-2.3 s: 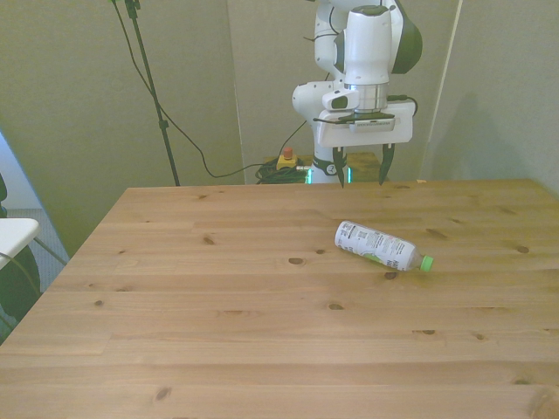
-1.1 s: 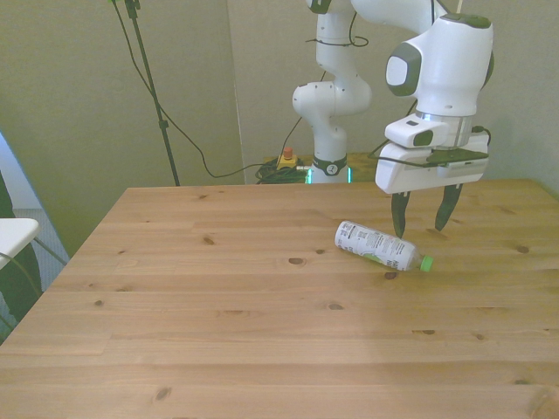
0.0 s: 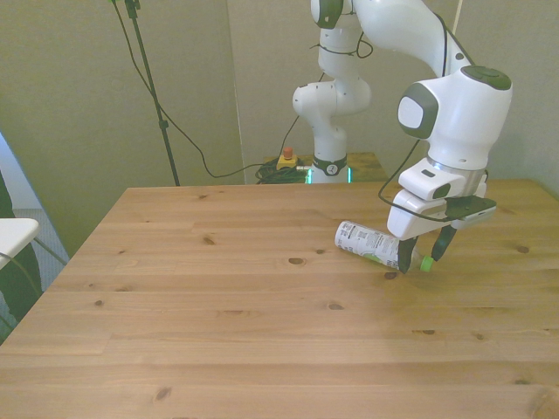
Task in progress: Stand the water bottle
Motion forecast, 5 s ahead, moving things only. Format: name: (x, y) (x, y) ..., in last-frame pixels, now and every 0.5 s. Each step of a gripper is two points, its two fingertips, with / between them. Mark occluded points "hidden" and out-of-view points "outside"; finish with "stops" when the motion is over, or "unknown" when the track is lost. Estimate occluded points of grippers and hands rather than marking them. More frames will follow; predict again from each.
water bottle with green cap: (380, 246) (380, 246) (380, 245) (381, 243) (351, 232) (315, 220) (278, 207) (246, 223) (213, 250) (201, 295) (225, 321)
robot gripper: (404, 273)/(435, 261) (406, 278)/(433, 267) (407, 278)/(429, 271) (407, 278)/(424, 274) (363, 251)/(382, 250) (308, 216)/(331, 218) (253, 182)/(279, 187) (212, 182)/(235, 191) (173, 197)/(192, 209) (159, 241)/(178, 257) (193, 277)/(213, 292)

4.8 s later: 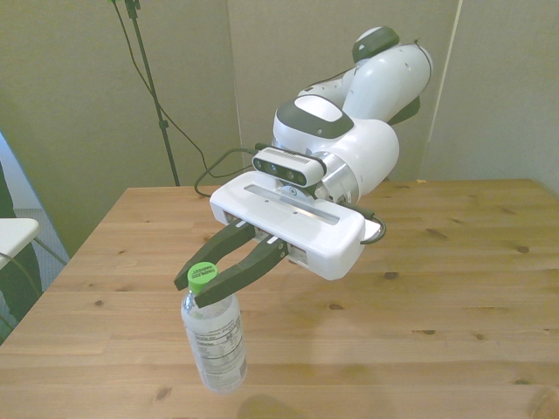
water bottle with green cap: (215, 333) (225, 323) (223, 321) (219, 317) (215, 313) (215, 312) (218, 312) (218, 307) (218, 300) stops
robot gripper: (177, 286)/(198, 304) (195, 280)/(213, 295) (194, 281)/(216, 299) (191, 279)/(222, 304) (189, 276)/(227, 308) (190, 275)/(233, 310) (194, 276)/(238, 311) (196, 263)/(238, 294) (209, 232)/(253, 256) (248, 202)/(298, 216) (282, 185)/(334, 191)

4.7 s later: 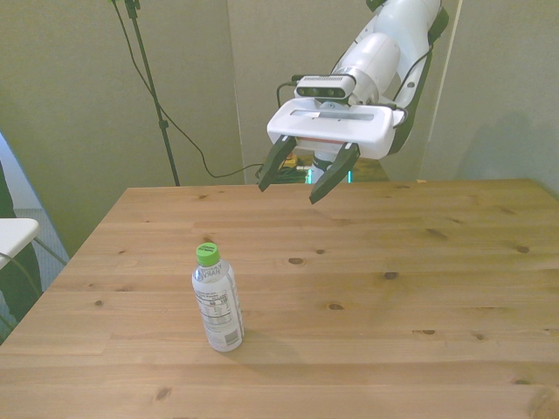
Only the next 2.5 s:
robot gripper: (261, 190)/(312, 203) (295, 182)/(349, 183) (318, 188)/(371, 187) (336, 189)/(389, 181) (334, 185)/(382, 171) (319, 179)/(366, 170)

